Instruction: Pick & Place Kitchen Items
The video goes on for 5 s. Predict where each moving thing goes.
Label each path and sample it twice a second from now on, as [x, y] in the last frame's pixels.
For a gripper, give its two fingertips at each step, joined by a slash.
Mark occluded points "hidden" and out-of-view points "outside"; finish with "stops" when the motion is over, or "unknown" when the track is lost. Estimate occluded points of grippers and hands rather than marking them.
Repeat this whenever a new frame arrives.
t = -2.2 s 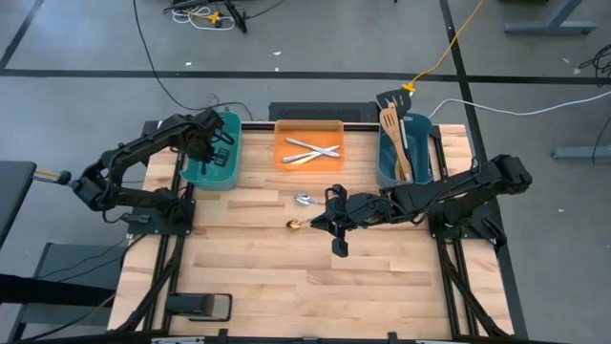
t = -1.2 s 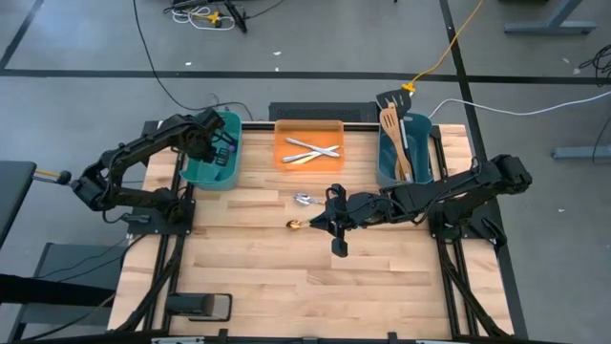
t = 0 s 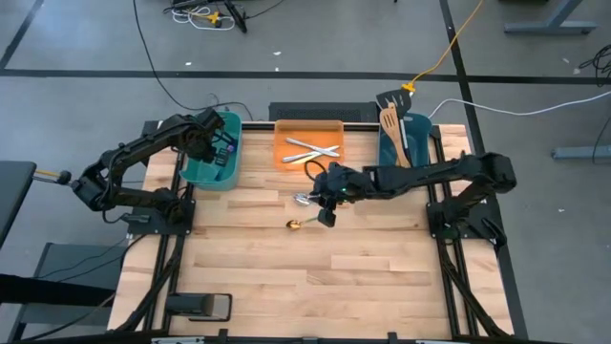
silver spoon with wooden handle: [322, 202] [322, 202] [322, 202] [322, 202] [322, 202] [322, 202] [322, 202] [320, 200] [317, 196] [313, 193] [306, 189]
robot's left gripper: [206, 158]/[209, 159] [206, 158]/[209, 158] [208, 156]/[211, 157] [208, 156]/[211, 157] [209, 156]/[211, 157] [209, 156]/[211, 157] [209, 156]/[211, 157] [209, 156]/[211, 157] [208, 155]/[211, 156] [228, 143]/[230, 144] [241, 149]/[241, 152]
robot's right gripper: [309, 199]/[310, 194] [313, 197]/[315, 190] [316, 200]/[318, 193] [316, 202]/[318, 195] [316, 207]/[318, 200] [318, 206]/[318, 202] [318, 205]/[318, 203] [316, 203]/[316, 201] [312, 197]/[313, 194] [309, 194]/[309, 191] [297, 194]/[298, 191]

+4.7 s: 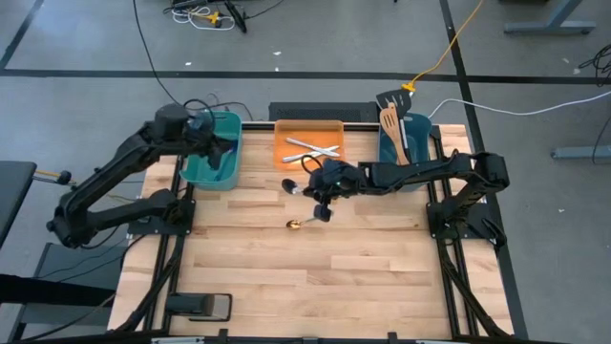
silver spoon with wooden handle: [310, 192] [303, 186] [299, 183] [297, 181] [297, 181] [297, 181] [297, 181] [297, 181] [297, 181] [295, 180] [276, 168]
robot's left gripper: [235, 144]/[236, 145] [245, 154]/[245, 156] [258, 163]/[258, 166] [283, 176]/[282, 179] [297, 187]/[297, 191] [300, 179]/[298, 189] [302, 178]/[300, 191] [312, 175]/[311, 188] [312, 181]/[312, 186] [311, 180]/[311, 185] [297, 174]/[297, 178]
robot's right gripper: [304, 194]/[305, 192] [297, 189]/[297, 186] [292, 186]/[292, 183] stops

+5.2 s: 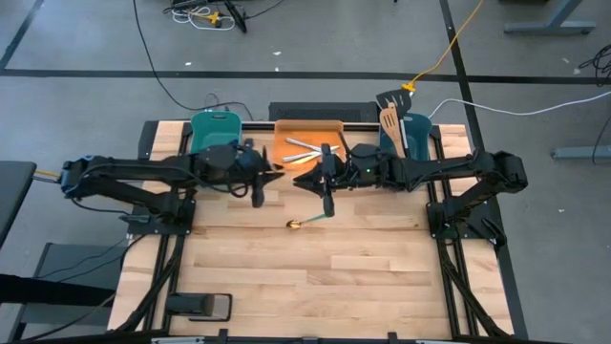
silver spoon with wooden handle: [265, 161] [232, 149] [220, 143] [208, 137] [201, 134] [201, 137] [204, 142] [206, 145] [206, 145] [209, 150] [210, 154]
robot's left gripper: [285, 170]/[285, 174] [253, 155]/[255, 159] [231, 147]/[234, 150] [209, 144]/[212, 146] [203, 142]/[206, 144] [203, 145]/[207, 146] [206, 149]/[210, 151] stops
robot's right gripper: [293, 184]/[293, 180] [297, 189]/[297, 185] [295, 206]/[295, 202] [297, 216]/[297, 212] stops

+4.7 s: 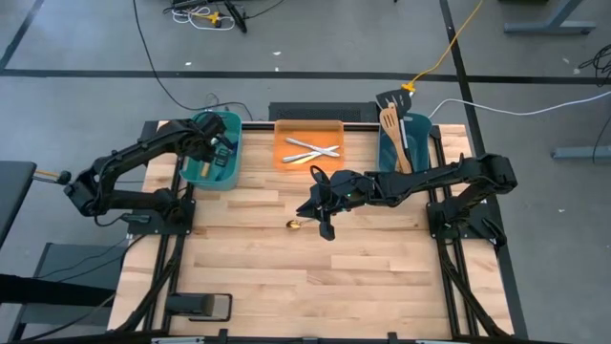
robot's right gripper: [297, 216]/[297, 212] [305, 220]/[305, 217] stops

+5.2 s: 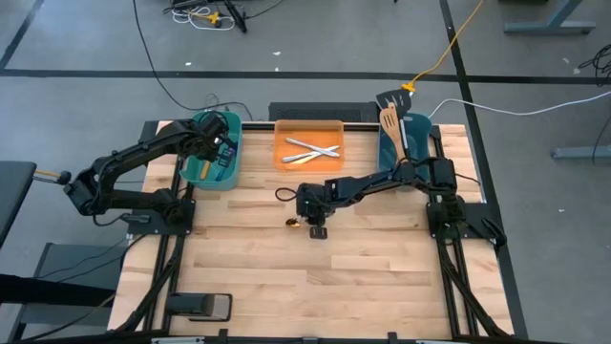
gold spoon with green handle: [309, 219] [309, 218] [310, 217] [302, 213] [293, 204] [288, 194] [285, 185] stops
robot's left gripper: [210, 152]/[212, 153] [211, 152]/[213, 153] [211, 151]/[213, 152] [212, 151]/[214, 151] [228, 142]/[230, 143] [249, 143]/[250, 144] [269, 160]/[269, 162] [275, 176]/[274, 181] [290, 185]/[286, 197] [297, 190]/[293, 202] [297, 186]/[293, 199]
robot's right gripper: [309, 221]/[309, 217] [309, 219]/[309, 218] [309, 218]/[309, 218] [301, 216]/[301, 216] [289, 204]/[289, 204] [282, 193]/[282, 193] [281, 186]/[281, 185] [281, 179]/[281, 179] stops

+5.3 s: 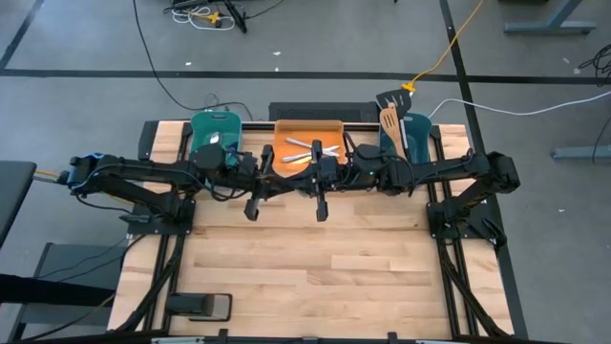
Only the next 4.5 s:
gold spoon with green handle: [284, 182] [279, 182] [273, 182] [244, 164] [215, 145] [210, 143] [206, 141] [203, 140] [206, 143] [209, 146]
robot's left gripper: [296, 189]/[295, 191] [295, 189]/[295, 190] [286, 187]/[286, 187] [254, 166]/[254, 166] [226, 144]/[226, 144] [206, 134]/[207, 135] [203, 137]/[204, 137] [205, 141]/[206, 141] [203, 150]/[204, 150] [206, 150]/[206, 150]
robot's right gripper: [281, 180]/[281, 180] [281, 180]/[281, 180] [285, 179]/[285, 177] [290, 190]/[290, 189] [297, 218]/[297, 217] [301, 228]/[300, 227] stops

